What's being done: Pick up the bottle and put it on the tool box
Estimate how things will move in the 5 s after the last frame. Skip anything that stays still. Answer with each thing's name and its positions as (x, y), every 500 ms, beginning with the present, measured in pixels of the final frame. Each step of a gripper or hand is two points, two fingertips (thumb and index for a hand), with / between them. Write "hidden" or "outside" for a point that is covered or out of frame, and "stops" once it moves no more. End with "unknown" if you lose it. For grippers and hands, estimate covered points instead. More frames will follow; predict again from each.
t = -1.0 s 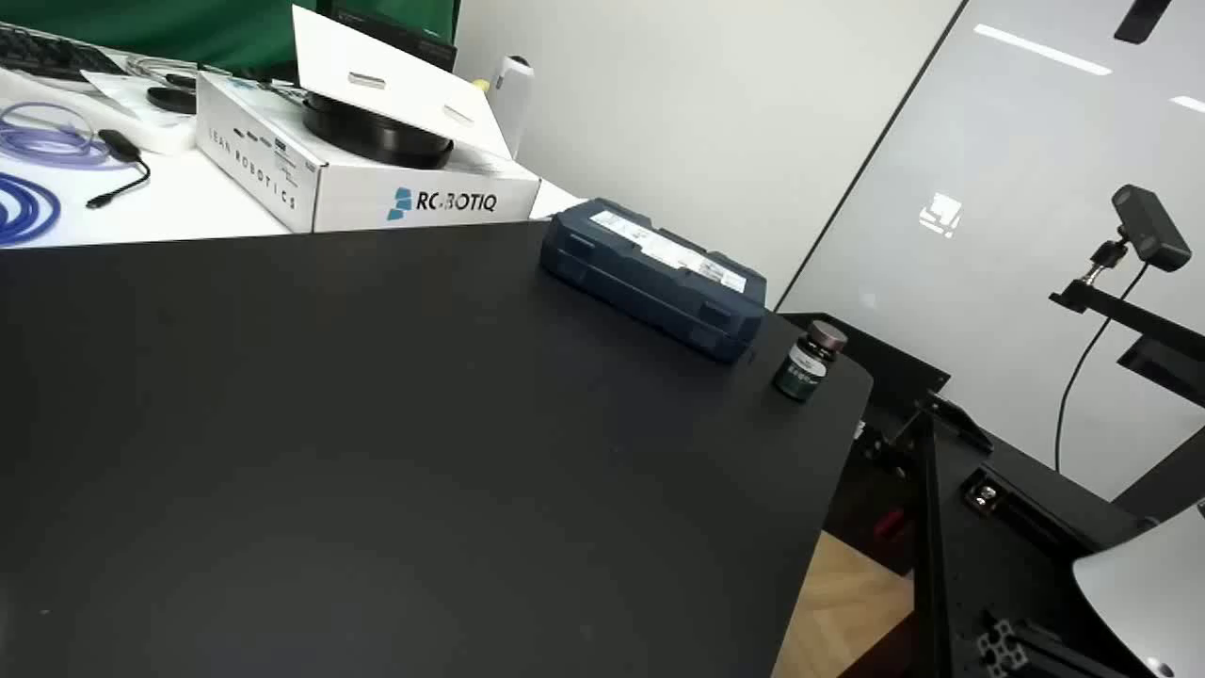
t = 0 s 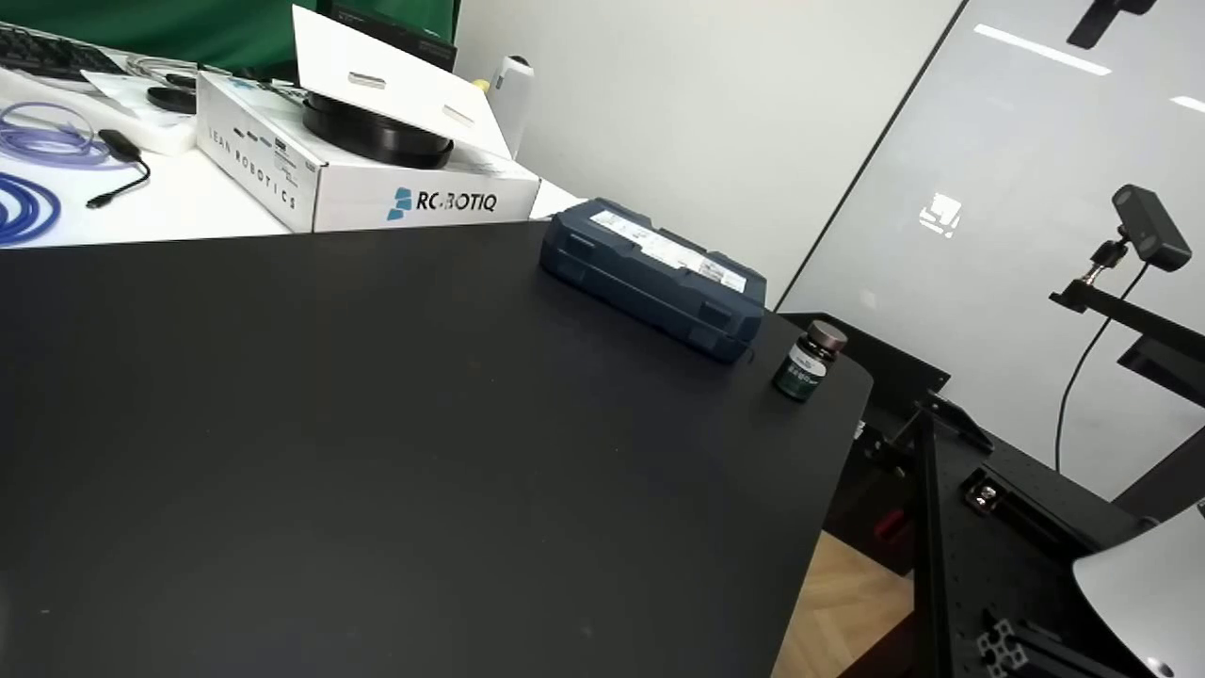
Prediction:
gripper: (1075, 44)/(1120, 13) (967, 112)/(959, 99) (903, 185)/(871, 169) (880, 240)/(835, 224) (877, 275)/(828, 261) (877, 275)/(828, 261) (871, 279)/(822, 264) (854, 307)/(804, 293) (848, 334)/(796, 322) (836, 342)/(799, 335) (838, 338)/(804, 331)

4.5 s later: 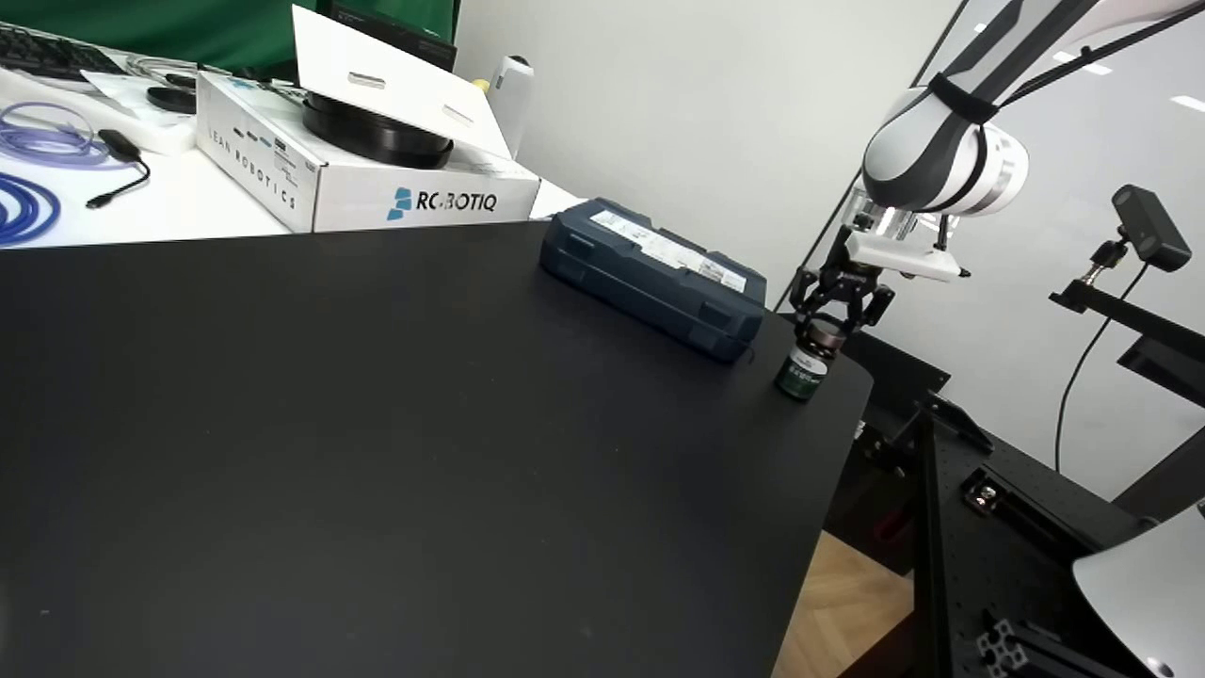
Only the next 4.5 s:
small dark green bottle with brown cap: (810, 362) (814, 339) (819, 316) (807, 279) (783, 234) (770, 237) (757, 240) (747, 243) stops
person's hand: outside outside outside outside (1182, 392)/(1162, 384) (1164, 392)/(1139, 381) (1149, 392)/(1119, 379) (1157, 398)/(1125, 382) (1173, 401)/(1145, 382) outside
gripper: (836, 341)/(799, 334) (838, 337)/(804, 330) (846, 304)/(812, 296) (840, 257)/(807, 245) (812, 216)/(781, 202) (801, 203)/(771, 191) (782, 224)/(753, 214) (771, 227)/(742, 217) (773, 227)/(737, 215) (800, 193)/(754, 174)

